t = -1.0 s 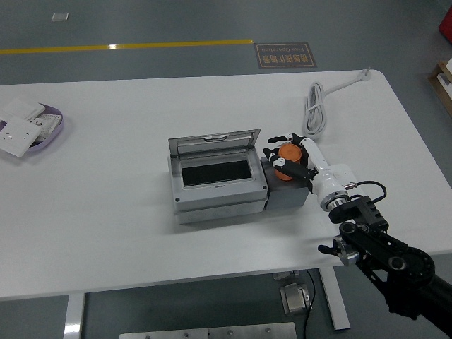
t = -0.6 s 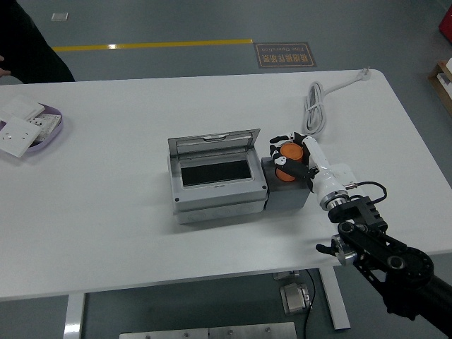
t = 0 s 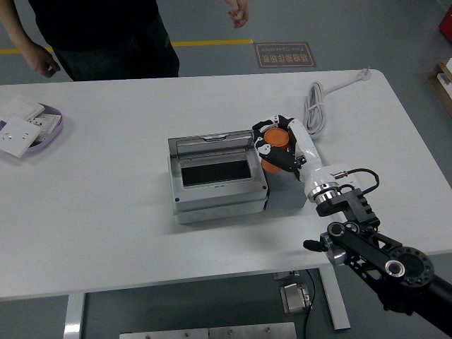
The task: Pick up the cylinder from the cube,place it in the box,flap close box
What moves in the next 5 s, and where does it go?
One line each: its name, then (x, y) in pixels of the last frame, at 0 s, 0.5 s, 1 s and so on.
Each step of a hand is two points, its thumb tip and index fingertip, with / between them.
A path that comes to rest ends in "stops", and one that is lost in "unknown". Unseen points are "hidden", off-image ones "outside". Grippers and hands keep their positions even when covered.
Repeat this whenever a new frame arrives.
orange cylinder: (275, 150) (239, 158) (198, 163) (203, 164) (212, 167) (221, 171) (213, 172) (212, 174) hidden hidden hidden
transparent box flap: (214, 143) (214, 143) (213, 139) (212, 137) (212, 136) (212, 136) (211, 134) (211, 134) (211, 136) (213, 140) (214, 161)
black and white robot hand: (257, 141)/(254, 129) (215, 162)/(209, 149) (174, 169)/(168, 162) (183, 174)/(176, 162) (193, 177)/(182, 159) (181, 171)/(186, 148) (168, 129)/(178, 107) (169, 118)/(179, 98) (186, 123)/(195, 106) (193, 141)/(200, 123) (188, 169)/(193, 149)
human hand on the left: (58, 69)/(50, 76) (155, 88)/(152, 105) (191, 126)/(167, 159) (189, 122)/(168, 161) (189, 120)/(168, 162) (189, 120)/(168, 162) (182, 116)/(161, 157) (168, 93)/(149, 120) (138, 11)/(128, 13) outside outside
human hand on the right: (230, 14)/(236, 27) (236, 119)/(266, 143) (232, 121)/(257, 148) (230, 118)/(257, 150) (230, 117)/(256, 148) (230, 117)/(257, 144) (251, 152)/(265, 161) (212, 156)/(216, 172) (267, 148)/(275, 154) (249, 146)/(257, 154) (242, 131)/(269, 146)

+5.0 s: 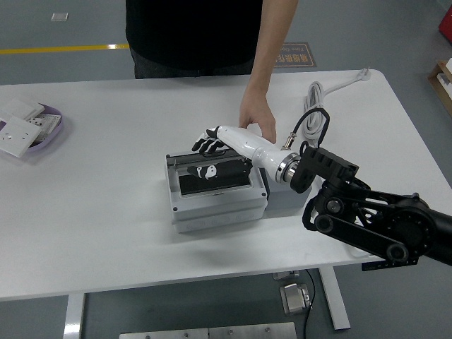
transparent box flap: (214, 161) (219, 185) (215, 180) stops
black and white robot hand: (188, 169)/(193, 149) (195, 170)/(201, 150) (229, 134)/(235, 117) (294, 102)/(289, 90) (355, 82)/(344, 70) (391, 81)/(375, 68) (416, 89)/(402, 75) (418, 94)/(405, 80) (409, 88)/(397, 73) (388, 76)/(377, 59) (371, 69)/(361, 52)
human hand on the left: outside (186, 136)/(168, 171) (146, 83)/(135, 109) (33, 58)/(25, 64) outside outside outside outside outside outside outside
human hand on the right: (242, 131)/(269, 146) (236, 132)/(266, 146) (224, 108)/(237, 117) outside outside outside outside outside outside outside outside

